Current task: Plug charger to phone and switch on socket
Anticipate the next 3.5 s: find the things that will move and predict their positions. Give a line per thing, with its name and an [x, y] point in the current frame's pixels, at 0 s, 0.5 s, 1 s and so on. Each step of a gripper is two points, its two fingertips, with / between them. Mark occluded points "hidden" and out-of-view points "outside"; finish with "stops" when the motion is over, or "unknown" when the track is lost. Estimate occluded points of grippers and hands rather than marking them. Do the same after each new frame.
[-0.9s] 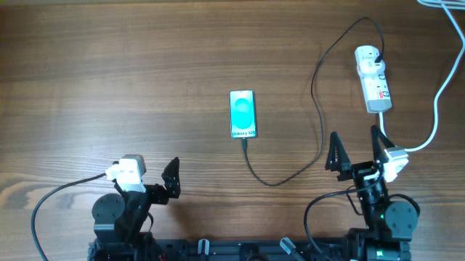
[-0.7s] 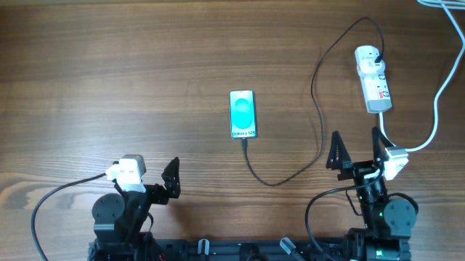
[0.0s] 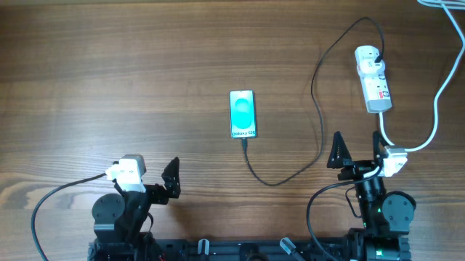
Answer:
robot's left gripper: [142, 158]/[177, 159] [141, 164]/[175, 163] [131, 139]/[167, 139] [127, 139]/[163, 138] stops

